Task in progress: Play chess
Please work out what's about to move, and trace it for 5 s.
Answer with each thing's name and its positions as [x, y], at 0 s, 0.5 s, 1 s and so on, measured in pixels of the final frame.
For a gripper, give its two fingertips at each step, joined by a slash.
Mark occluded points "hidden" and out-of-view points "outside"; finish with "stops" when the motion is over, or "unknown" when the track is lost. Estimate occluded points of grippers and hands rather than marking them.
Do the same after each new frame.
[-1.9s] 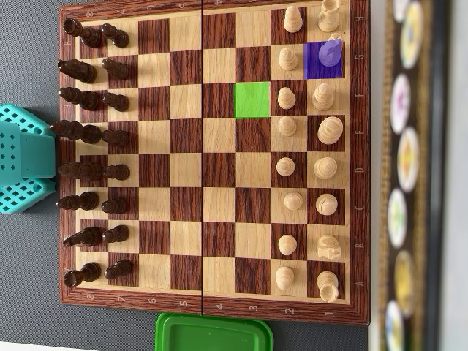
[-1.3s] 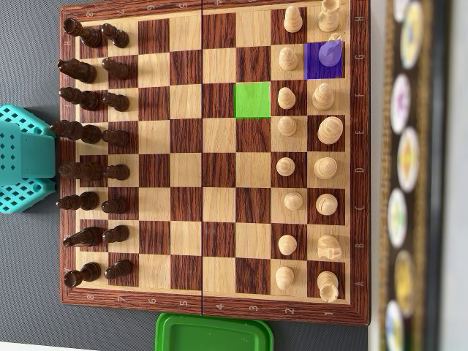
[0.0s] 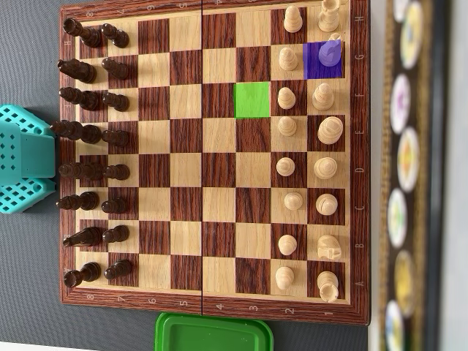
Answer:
gripper: outside outside outside outside outside [31, 83]/[31, 111] [127, 52]/[131, 75] [210, 56]/[215, 77] [257, 36]/[263, 55] [301, 42]/[307, 61] [326, 44]/[332, 62]

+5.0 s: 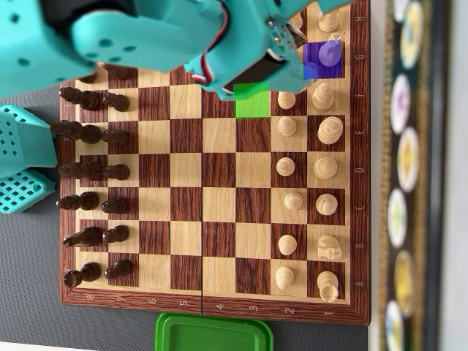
gripper: [326, 44]/[332, 62] [345, 43]/[351, 61] [345, 37]/[351, 54] [349, 25]/[356, 43] [358, 30]/[364, 47] [356, 36]/[362, 53] [356, 39]/[362, 55] [367, 30]/[374, 47] [367, 30]/[374, 47] [358, 40]/[359, 41] [363, 32]/[363, 33]

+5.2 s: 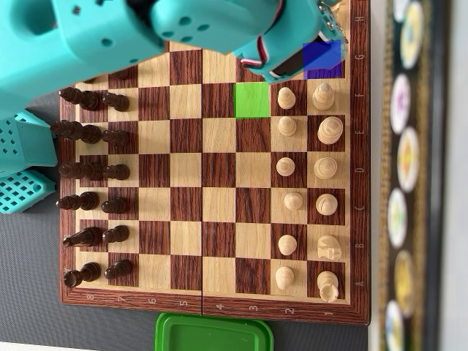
white wooden knight: [339, 45] [328, 48] [303, 47] [255, 75] [252, 86] [247, 92] [246, 97] stops
gripper: [363, 30]/[363, 32] [349, 38]/[349, 39] [321, 35]/[321, 37] [273, 63]/[274, 65] [273, 76]/[274, 77] [267, 82]/[267, 83] [267, 86]/[267, 87] [267, 86]/[268, 87] [268, 86]/[271, 97] [270, 82]/[274, 100] [272, 72]/[276, 92]

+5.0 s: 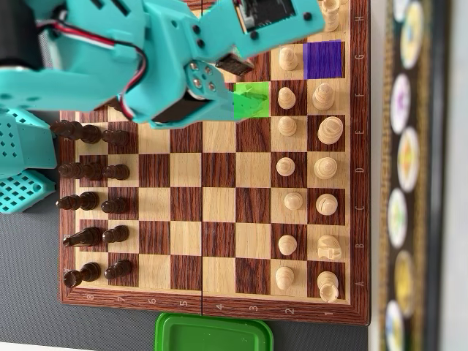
gripper: [272, 72]/[276, 92] [258, 100]/[261, 126] [174, 157]/[172, 189] [124, 155]/[120, 187] [42, 145]/[36, 185] outside outside outside outside stops

